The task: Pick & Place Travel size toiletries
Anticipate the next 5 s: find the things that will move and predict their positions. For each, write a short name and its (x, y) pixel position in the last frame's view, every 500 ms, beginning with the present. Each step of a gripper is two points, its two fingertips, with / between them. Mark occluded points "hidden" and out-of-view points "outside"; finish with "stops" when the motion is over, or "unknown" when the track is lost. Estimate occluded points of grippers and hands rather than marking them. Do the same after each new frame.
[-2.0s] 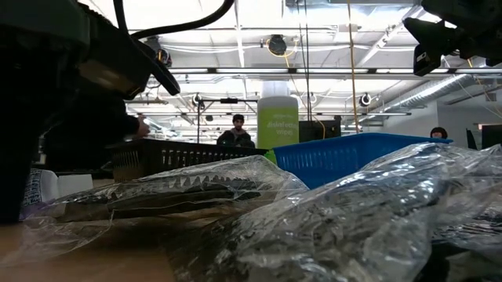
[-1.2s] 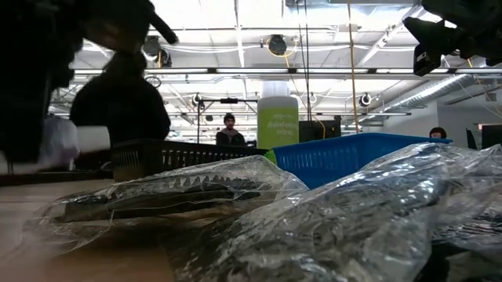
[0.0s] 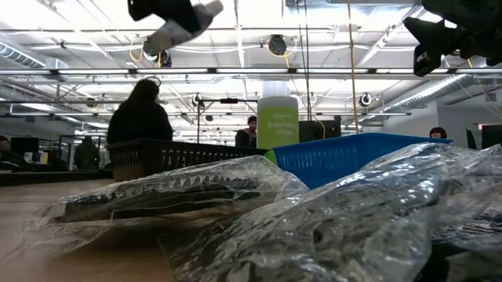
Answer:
small white toiletry bottle: (184, 26) (184, 104) (186, 129) (189, 143) hidden hidden hidden hidden hidden hidden hidden
black brush in plastic bag: (345, 226) (345, 226) (345, 226) (345, 226) (345, 226) (345, 226) (345, 226) (345, 226) (345, 226) (345, 226) (355, 220)
robot's left gripper: (200, 32)/(200, 31) (198, 114)/(199, 114) (191, 145)/(192, 145) (193, 146)/(194, 146) (191, 145)/(196, 143) (245, 34)/(242, 12) outside (225, 60)/(209, 25) (212, 129)/(167, 113) (200, 131)/(153, 130) (184, 180)/(134, 207)

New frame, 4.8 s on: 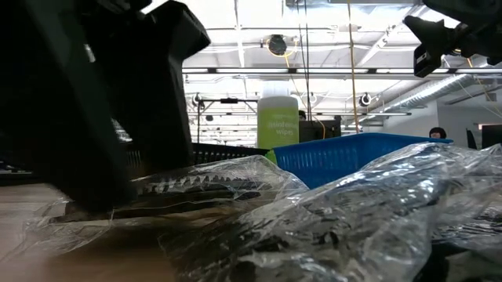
black brush in plastic bag: (169, 200) (174, 206) (179, 210) (178, 200) (218, 110) (309, 10) (338, 57) (345, 113) (346, 135) (335, 139) hidden
black brush in plastic bag: (345, 226) (369, 213) (389, 203) (392, 207) stops
robot's left gripper: (189, 164)/(131, 183) (180, 217)/(149, 259) (177, 230)/(162, 251) (169, 204)/(168, 205) (216, 95)/(216, 95) outside (333, 39)/(333, 39) (345, 107)/(345, 107) (346, 125)/(346, 125) (335, 129)/(336, 130) (334, 128)/(336, 131)

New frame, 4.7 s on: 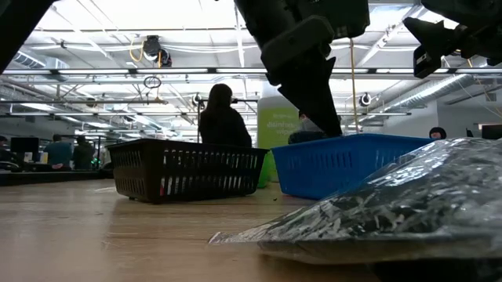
black brush in plastic bag: (392, 207) (392, 207) (392, 207) (392, 207) (392, 207) (392, 207) (392, 207) (392, 207) (392, 207) (386, 206) (376, 208)
robot's left gripper: (334, 129)/(336, 131) (332, 115)/(335, 117) (312, 17)/(310, 8) outside outside outside (142, 15)/outside (136, 38)/(129, 25) (137, 41)/(132, 29) stops
robot's right gripper: (421, 6)/(405, 22) (421, 6)/(405, 22) (420, 7)/(404, 24) (421, 5)/(405, 22) outside/(408, 6) outside/(408, 8) outside/(393, 11) (396, 3)/(366, 15) (480, 18)/(360, 36) outside/(370, 101) (443, 126)/(342, 107)

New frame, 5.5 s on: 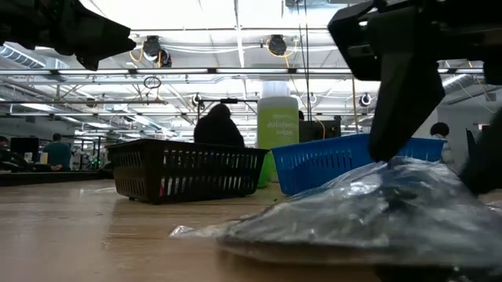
black brush in plastic bag: (357, 217) (325, 199) (293, 176) (267, 91) (275, 36) (312, 76) (342, 132) (342, 135) (349, 132) hidden hidden
robot's right gripper: (413, 132)/(353, 121) (376, 170)/(364, 165) (358, 158)/(357, 158) (327, 52)/(327, 52) outside (347, 48)/(347, 48) (369, 107)/(369, 107) (372, 115)/(370, 115) (371, 77)/(358, 78) (342, 62)/(335, 66) (345, 140)/(335, 136)

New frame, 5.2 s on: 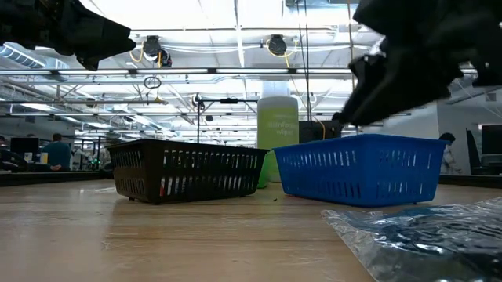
black brush in plastic bag: (439, 248) (439, 248) (439, 248) (439, 248) (436, 239) (438, 230) (429, 193) (405, 112) (380, 32) (358, 33) (340, 82)
robot's right gripper: (341, 104)/(332, 104) outside outside/(382, 20) outside/(412, 184) outside/(450, 199) outside outside outside outside outside (338, 51)/(338, 51)

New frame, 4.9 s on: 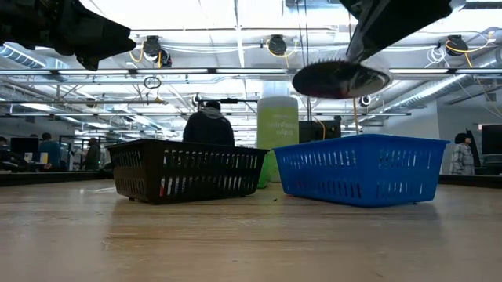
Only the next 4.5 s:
black brush in plastic bag: (343, 77) (337, 109) (339, 137) (341, 143) stops
robot's right gripper: (343, 46)/(343, 46) (331, 82)/(331, 82) (347, 130)/(347, 130) (346, 125)/(344, 125) (347, 45)/(339, 55) outside outside/(413, 14) (458, 1)/(429, 23) outside/(449, 9) outside/(450, 10)

